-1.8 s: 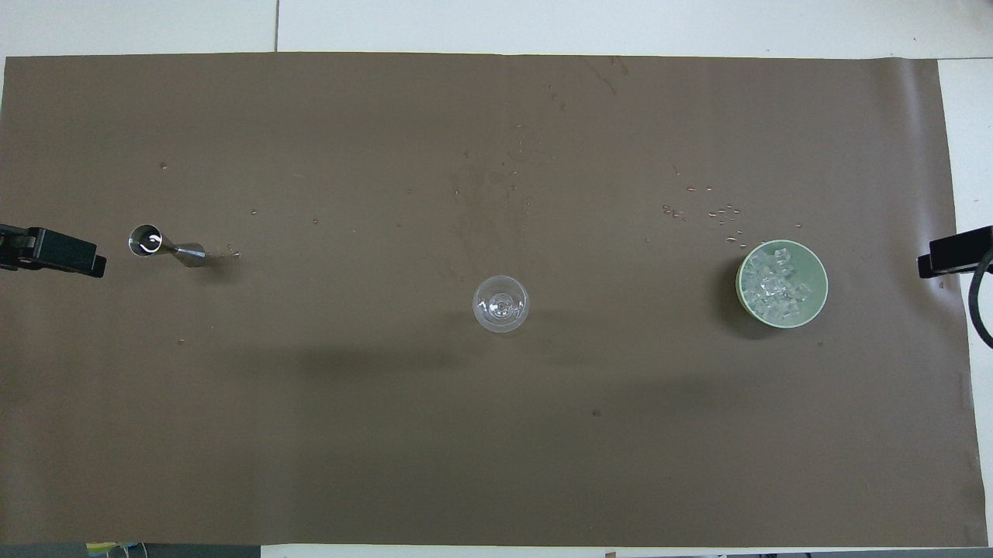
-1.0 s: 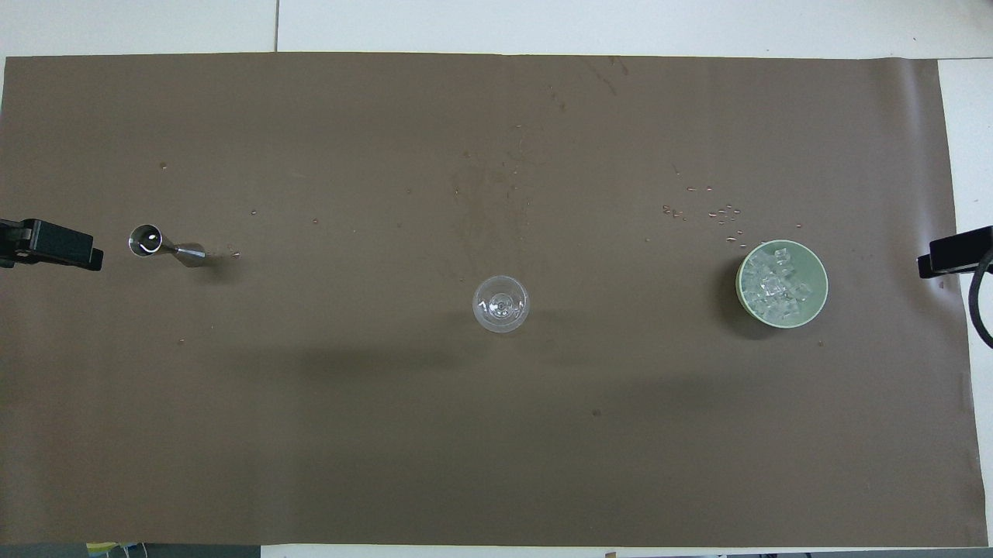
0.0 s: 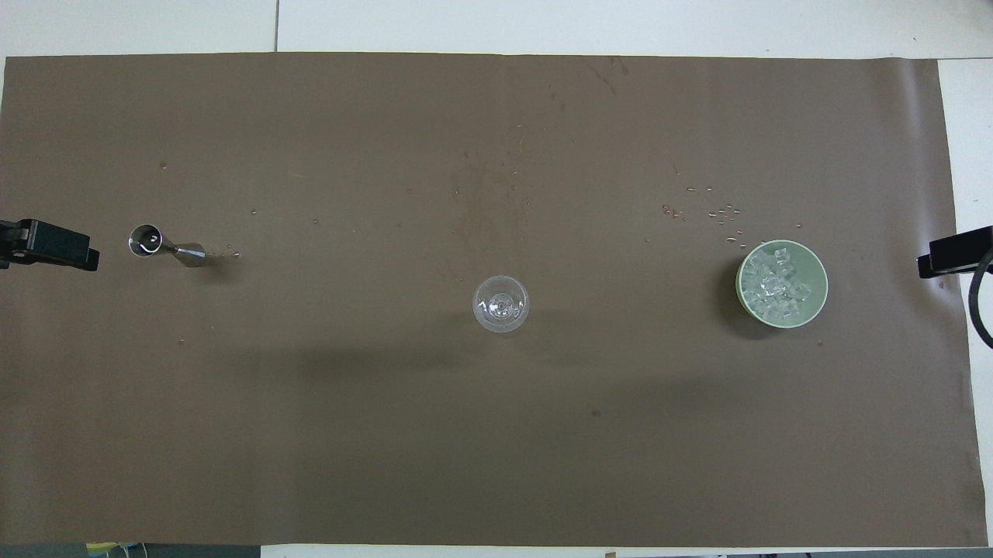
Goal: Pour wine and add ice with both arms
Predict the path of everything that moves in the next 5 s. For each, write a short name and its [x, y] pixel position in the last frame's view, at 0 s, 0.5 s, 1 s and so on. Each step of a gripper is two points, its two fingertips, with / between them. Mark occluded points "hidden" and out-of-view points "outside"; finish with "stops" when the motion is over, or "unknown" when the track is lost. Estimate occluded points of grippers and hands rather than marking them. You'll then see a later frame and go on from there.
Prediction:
robot's left gripper: [89, 260]/[6, 259] [88, 260]/[4, 259] [87, 259]/[3, 259] [90, 259]/[6, 259] [101, 235]/[21, 237] [105, 197]/[43, 233] [105, 184]/[74, 244] [93, 179]/[82, 237] [113, 205]/[113, 258] [141, 220]/[149, 272] [151, 232]/[170, 280]

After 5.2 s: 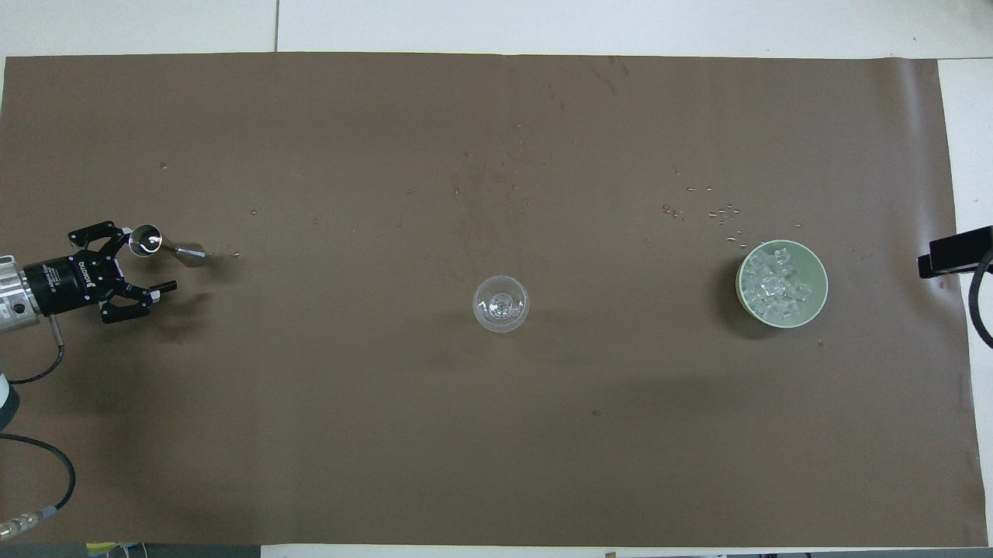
steel jigger: [166, 246] [166, 246] [166, 246] [166, 246] [154, 233] [173, 222] [251, 240] [359, 268] [424, 281] [464, 287] [463, 293]
robot's left gripper: [151, 234]/[173, 281] [155, 231]/[180, 277] [158, 223]/[184, 268] [173, 230]/[185, 250] [163, 226]/[170, 237] [189, 209]/[196, 223] [261, 231]/[266, 247] [372, 263]/[374, 280] [417, 274]/[419, 290] [445, 280]/[445, 295] [444, 281]/[443, 297]

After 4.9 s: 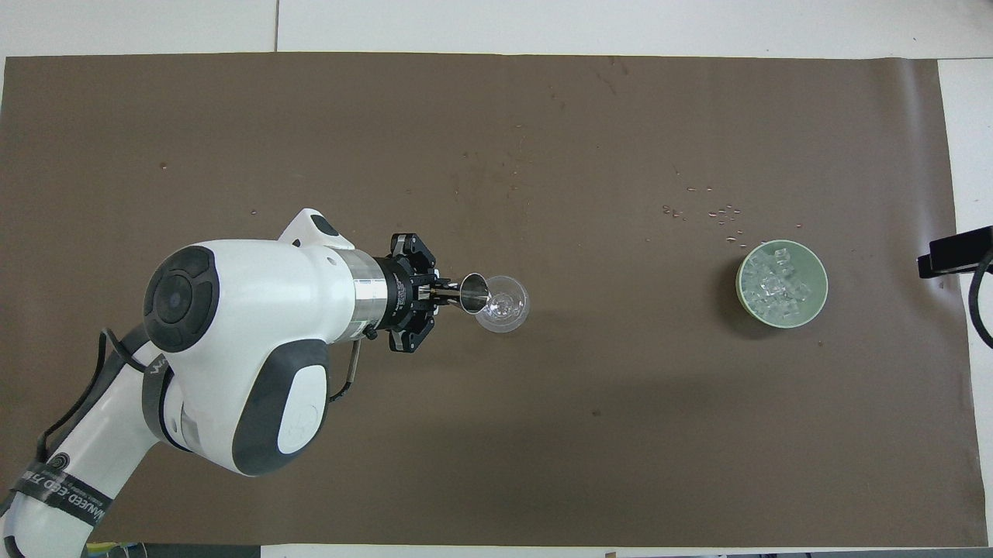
steel jigger: [462, 291] [463, 296] [461, 296] [467, 291] [475, 292] [479, 295] [476, 293] [448, 267] [339, 206] [257, 193] [201, 190]
robot's left gripper: [444, 280]/[443, 296] [443, 281]/[441, 296] [440, 278]/[437, 293] [445, 268]/[441, 283] [453, 270]/[447, 284] [457, 270]/[451, 284] [455, 273]/[451, 288] [431, 254]/[430, 270] [320, 199]/[323, 214] [229, 188]/[234, 201] [206, 186]/[212, 199]
robot's right gripper: outside/[928, 268] outside/[928, 268] outside/[928, 268] outside/[928, 268] outside/[928, 268] outside/[928, 268] outside/[928, 269] [987, 259]/[900, 261] [891, 256]/[822, 272] [832, 249]/[776, 271] [804, 265]/[764, 281]

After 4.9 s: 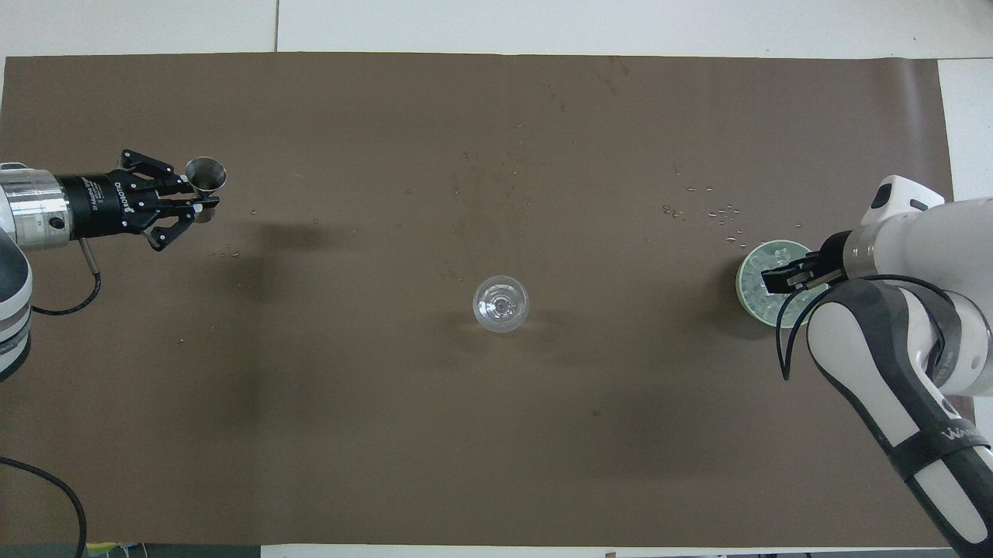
steel jigger: [205, 186] [186, 207] [188, 223] [187, 235] [183, 243] stops
clear ice cube: [766, 293] [766, 293] [766, 293] [766, 293] [766, 293] [766, 293] [766, 293] [778, 282] [793, 268] hidden hidden
robot's left gripper: [208, 185]/[214, 198] [192, 203]/[197, 215] [190, 219]/[196, 230] [199, 226]/[205, 237] [198, 234]/[204, 245] [179, 222]/[202, 265] [158, 235]/[176, 288] [131, 233]/[123, 289] [132, 217]/[94, 268] [154, 212]/[94, 246] [179, 242]/[107, 255]
robot's right gripper: [810, 259]/[766, 277] [799, 275]/[762, 289] [791, 275]/[758, 288] [788, 277]/[759, 288] [786, 278]/[760, 288] [785, 281]/[763, 289] [781, 283]/[765, 289] [785, 276]/[771, 282] [785, 262]/[769, 267] [626, 291]/[606, 293] [518, 312]/[499, 313]

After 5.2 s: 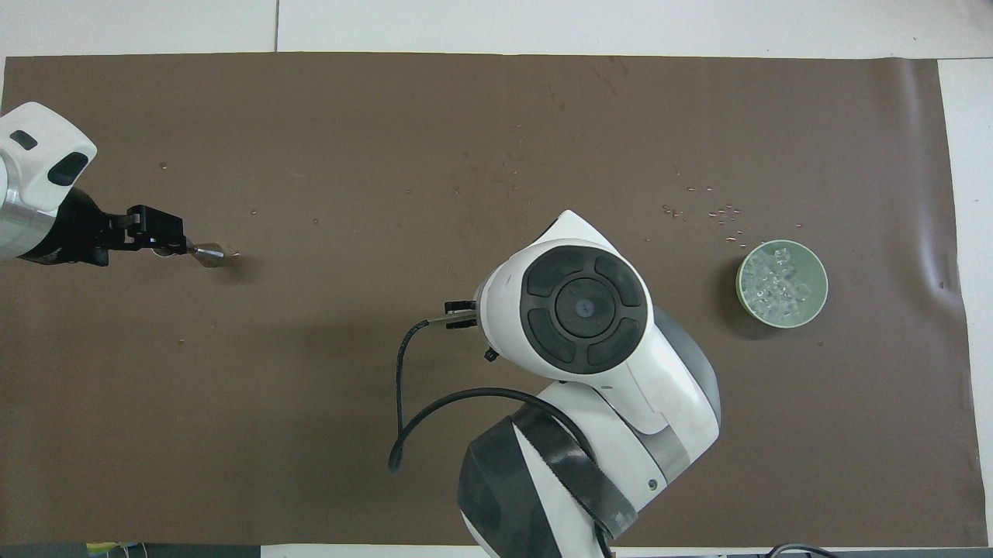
robot's left gripper: [179, 244]/[106, 256] [164, 256]/[90, 264] [163, 269]/[89, 276] [154, 257]/[77, 263] stops
robot's right gripper: [511, 309]/[492, 311] [507, 302]/[488, 303] [509, 295]/[491, 296] [521, 304]/[488, 306] [583, 277]/[522, 278] [783, 235]/[699, 234] [934, 251]/[849, 253] outside/[914, 280] outside/[923, 281] stops

